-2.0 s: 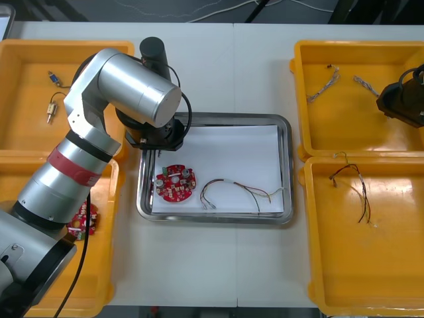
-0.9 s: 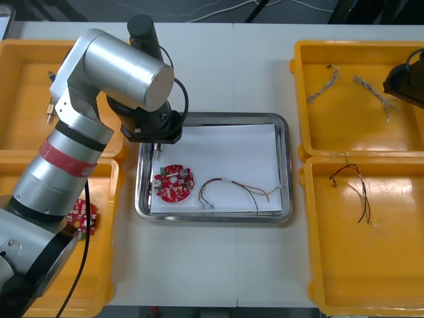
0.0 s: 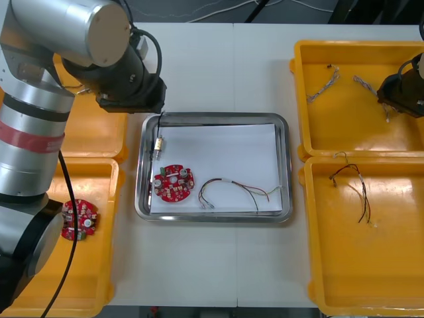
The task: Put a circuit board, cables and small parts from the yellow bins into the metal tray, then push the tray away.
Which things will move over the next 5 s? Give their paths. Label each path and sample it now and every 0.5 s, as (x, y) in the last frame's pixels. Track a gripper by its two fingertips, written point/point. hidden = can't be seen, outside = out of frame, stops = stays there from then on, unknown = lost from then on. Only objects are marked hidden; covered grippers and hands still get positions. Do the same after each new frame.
grey twisted cable bundle: (376, 95) (375, 95) (376, 100) (374, 107) (371, 114) stops
robot's left gripper: (159, 111)/(136, 112) (122, 95)/(98, 96) (82, 97)/(59, 93) (66, 97)/(43, 97) (52, 91)/(29, 91) (45, 85)/(22, 86) (50, 94)/(28, 94) (56, 104)/(36, 104) (64, 110)/(44, 110) stops
robot's right gripper: (381, 101)/(399, 110) (384, 106)/(388, 108) (382, 111)/(382, 112) (380, 116)/(381, 116) (377, 123)/(377, 123) (368, 116)/(385, 123) (367, 110)/(384, 111) (365, 101)/(383, 100) (361, 110)/(378, 109) (357, 113)/(374, 112) (361, 114)/(370, 114)

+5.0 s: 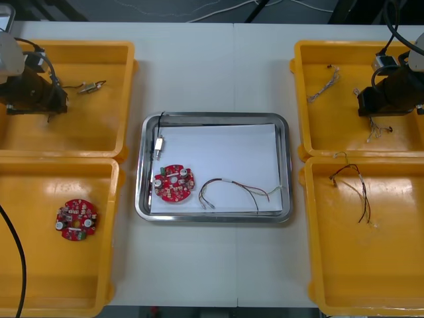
small metal solenoid with curved lead: (53, 107) (53, 107) (56, 107) (57, 109) (53, 104) (72, 102) (96, 101) (120, 99) stops
grey twisted cable bundle: (370, 116) (369, 115) (372, 109) (388, 91) (407, 92) (396, 103) (378, 117) (359, 131) (353, 133) (348, 132) (350, 131)
robot's left gripper: (65, 110)/(45, 110) (64, 111)/(48, 111) (59, 112)/(54, 111) (60, 115)/(54, 115) (56, 112)/(50, 111) (52, 105)/(45, 104) (83, 96)/(77, 96) (119, 102)/(112, 101) (139, 114)/(132, 113) (121, 104)/(115, 104) (121, 104)/(115, 104)
robot's right gripper: (361, 114)/(370, 114) (365, 114)/(366, 114) (369, 106)/(369, 106) (385, 90)/(385, 90) (406, 92)/(407, 92) (409, 106)/(410, 106) (389, 114)/(389, 113) (357, 131)/(358, 131) (345, 134)/(345, 134) (346, 132)/(346, 132) (347, 131)/(348, 130)

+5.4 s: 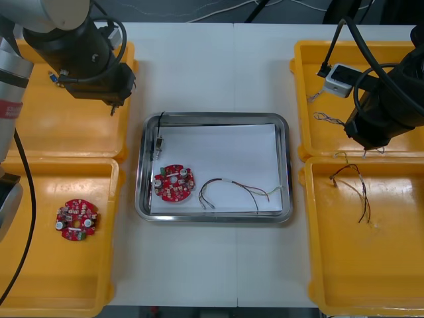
small metal solenoid with curved lead: (119, 97) (119, 97) (119, 97) (119, 96) (119, 96) (118, 96) (118, 96) (117, 95) (118, 93) (119, 91) (129, 97)
grey twisted cable bundle: (351, 130) (352, 129) (328, 127) (295, 137) (263, 147) (242, 156) stops
robot's left gripper: (121, 104)/(115, 104) (121, 104)/(115, 104) (121, 104)/(115, 104) (121, 104)/(115, 104) (120, 104)/(114, 103) (120, 103)/(114, 103) (120, 103)/(113, 103) (119, 103)/(113, 103) (119, 103)/(112, 102) (121, 98)/(114, 98) (130, 103)/(124, 102)
robot's right gripper: (348, 131)/(348, 130) (349, 130)/(349, 130) (324, 127)/(324, 127) (278, 145)/(278, 144) (247, 151)/(247, 150) (236, 161)/(241, 143) (238, 161)/(244, 142) (246, 150)/(253, 132) (265, 141)/(275, 123) (300, 117)/(318, 106) (343, 102)/(366, 97)

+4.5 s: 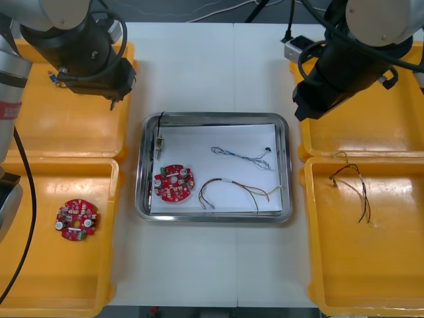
small metal solenoid with curved lead: (119, 91) (129, 97) (149, 121) (166, 134) (177, 134) hidden hidden hidden hidden hidden (182, 142)
robot's left gripper: (121, 98)/(114, 98) (130, 103)/(124, 102) (150, 129)/(143, 129) (165, 137)/(159, 137) (177, 135)/(171, 134) (179, 141)/(173, 141) (181, 144)/(176, 144) (182, 144)/(176, 144) (187, 146)/(167, 145) (173, 141)/(150, 141) (133, 109)/(109, 109)
robot's right gripper: (300, 117)/(318, 106) (343, 102)/(366, 97) (388, 128)/(413, 128) (412, 160)/outside (410, 166)/outside (406, 167)/outside (405, 166)/outside (404, 167)/outside (394, 171)/(419, 169) (365, 165)/(389, 160) (328, 166)/(348, 156)

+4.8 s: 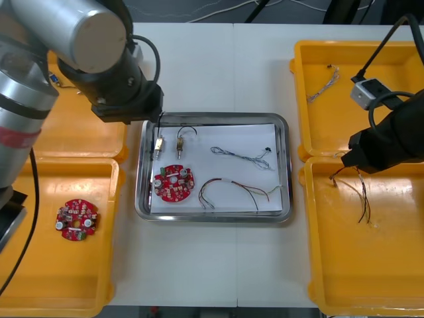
metal tray with white paper liner: (213, 168) (213, 168) (213, 168) (213, 168) (213, 168) (213, 168) (214, 166) (215, 164) (217, 143) (219, 123) (219, 104)
round red circuit board: (174, 183) (174, 183) (174, 183) (174, 183) (174, 183) (174, 183) (174, 181) (175, 178) (178, 159) (180, 140) (182, 122)
red, black and yellow wire harness: (238, 191) (238, 191) (238, 191) hidden (238, 191) (238, 191) (239, 190) (239, 189) (240, 168) (242, 146) (242, 126)
small metal solenoid with straight lead: (159, 143) (159, 143) (159, 143) (159, 143) (159, 143) (159, 143) (160, 140) (161, 138) (163, 121) (164, 105) (165, 89)
small metal solenoid with curved lead: (182, 142) (182, 142) (182, 142) (182, 142) (182, 142) (182, 142) (183, 140) (184, 138) (184, 120) (185, 103) (186, 86)
grey twisted cable bundle: (243, 157) (243, 157) (243, 157) hidden (243, 157) (243, 157) (244, 156) (244, 154) (244, 134) (244, 114) (244, 96)
robot's left gripper: (154, 120)/(131, 122) (107, 96)/(83, 94) (53, 109)/(29, 105) (32, 133)/(9, 130) (23, 141)/outside (16, 139)/outside stops
robot's right gripper: (343, 163)/(364, 155) (305, 177)/(323, 163) (257, 200)/(269, 180) (225, 216)/(232, 193) (215, 229)/(217, 206) (212, 231)/(214, 208) (211, 223)/(212, 212) (210, 217)/(211, 211) (210, 195)/(211, 190) (217, 169)/(216, 164) (221, 149)/(221, 144)

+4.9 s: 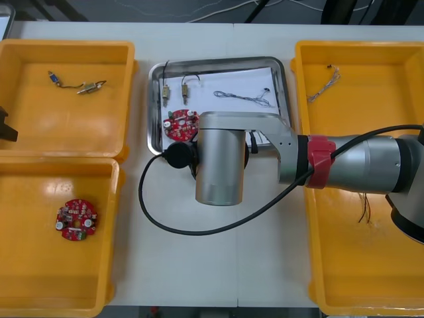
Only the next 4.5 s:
metal tray with white paper liner: (220, 107) (217, 93) (214, 79) (211, 66) (212, 62) stops
round red circuit board: (182, 125) (180, 112) (178, 98) (176, 84) (177, 80) (177, 76) stops
red, black and yellow wire harness: (242, 129) (240, 115) (237, 102) (234, 88) (234, 84) (234, 80) stops
small metal solenoid with straight lead: (166, 91) (164, 79) (163, 66) (162, 54) (162, 49) (162, 45) stops
small metal solenoid with curved lead: (186, 89) (185, 76) (183, 64) (182, 52) (182, 47) (182, 43) (182, 43) hidden hidden (182, 43)
grey twisted cable bundle: (244, 98) (242, 86) (239, 74) (236, 62) (235, 57) (235, 53) stops
robot's right gripper: (220, 153)/(220, 148) (224, 132)/(224, 128) (223, 118)/(223, 114) (211, 108)/(211, 104) (210, 99)/(210, 94) (211, 105)/(211, 85) (217, 112)/(217, 92) (220, 114)/(224, 91) (260, 125)/(275, 106) (310, 131)/(334, 122)

